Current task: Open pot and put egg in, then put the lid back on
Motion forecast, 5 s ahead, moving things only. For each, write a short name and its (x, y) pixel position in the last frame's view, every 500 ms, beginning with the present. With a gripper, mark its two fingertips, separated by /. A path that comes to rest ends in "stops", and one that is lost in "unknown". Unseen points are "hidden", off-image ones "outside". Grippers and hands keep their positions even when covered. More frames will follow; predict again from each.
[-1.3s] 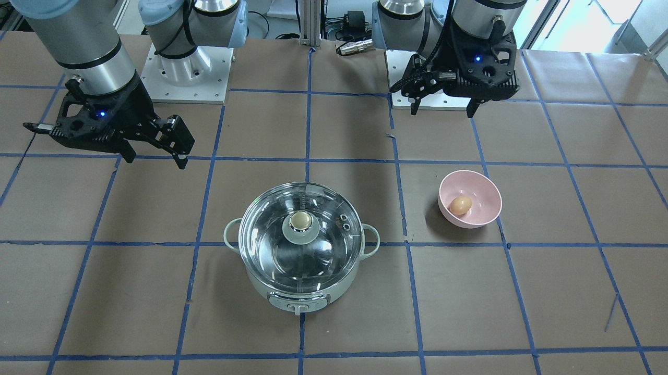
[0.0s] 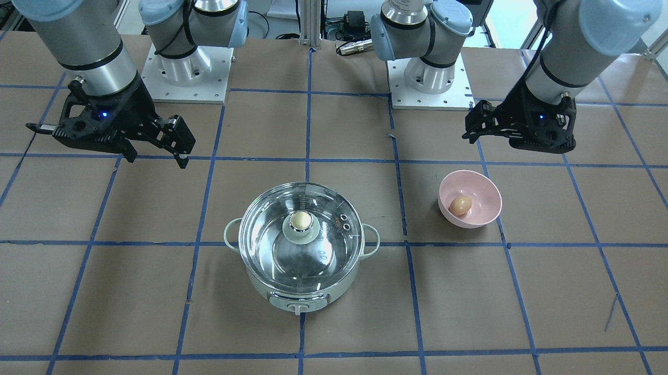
robot's left gripper: (515, 145)/(470, 141) (511, 185)/(472, 179) (494, 205)/(459, 195) (486, 206)/(452, 195) (483, 209)/(451, 197) (482, 211)/(451, 199) (480, 213)/(448, 200) (478, 214)/(447, 202) (474, 214)/(449, 204) (469, 214)/(453, 207) (471, 214)/(455, 208)

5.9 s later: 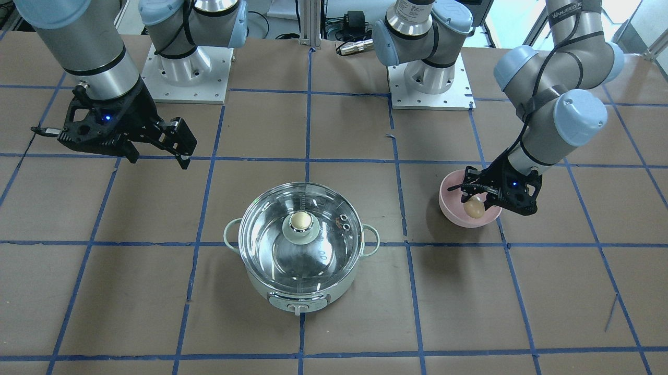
brown egg: (474, 207) (466, 183) (457, 164) (448, 149) (438, 133) (438, 133) (438, 132) (438, 132) (428, 140) (394, 169) (359, 197)
glass pot lid with knob: (301, 235) (301, 235) (301, 235) (301, 235) (301, 235) (301, 235) (297, 235) (287, 234) (260, 226) (193, 200) (126, 174)
robot's left gripper: (480, 207)/(462, 201) (475, 188)/(456, 182) (456, 153)/(433, 147) (448, 138)/(423, 134) (449, 134)/(424, 130) (450, 133)/(424, 129) (449, 132)/(424, 128) (450, 132)/(424, 128) (449, 132)/(424, 128) (439, 141)/(414, 136) (371, 195)/(347, 191)
robot's right gripper: (185, 166)/(138, 160) (183, 170)/(136, 163) (227, 207)/(175, 202) (302, 219)/(251, 218) (315, 223)/(269, 223) (321, 228)/(276, 228) (318, 230)/(281, 230) (307, 233)/(283, 232) (276, 221)/(248, 219) (160, 190)/(130, 187) (131, 166)/(102, 164)

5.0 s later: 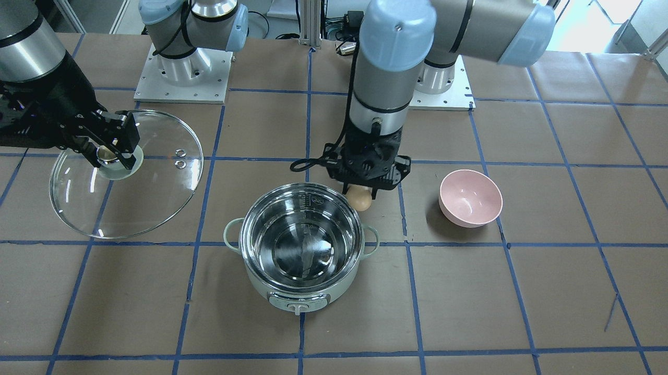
brown egg: (359, 197) (339, 214) (320, 230) (303, 245) stops
glass pot lid with knob: (126, 174) (129, 172) (131, 170) (140, 170) (185, 190) (230, 209) (268, 224) (291, 228) (301, 231) stops
robot's left gripper: (371, 195)/(347, 191) (320, 232)/(298, 225) (314, 234)/(294, 225) (319, 231)/(291, 217) (395, 161)/(350, 147) (458, 128)/(409, 121) (468, 122)/(417, 116) (468, 112)/(417, 106) (470, 107)/(420, 101) (471, 105)/(422, 99) (469, 117)/(420, 109)
robot's right gripper: (131, 166)/(102, 164) (136, 161)/(108, 160) (138, 161)/(110, 160) (139, 161)/(111, 160) (151, 163)/(123, 162) (224, 202)/(197, 201) (283, 219)/(257, 217) (311, 226)/(286, 224) stops

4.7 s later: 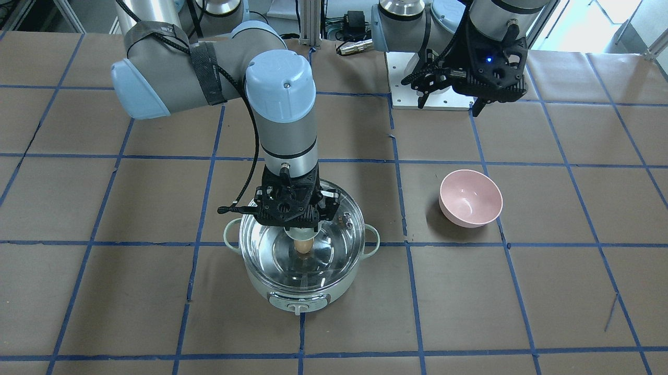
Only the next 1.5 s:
robot's right gripper: (314, 229)/(289, 227) (318, 228)/(284, 226) (292, 230)/(248, 229) (161, 201)/(103, 197)

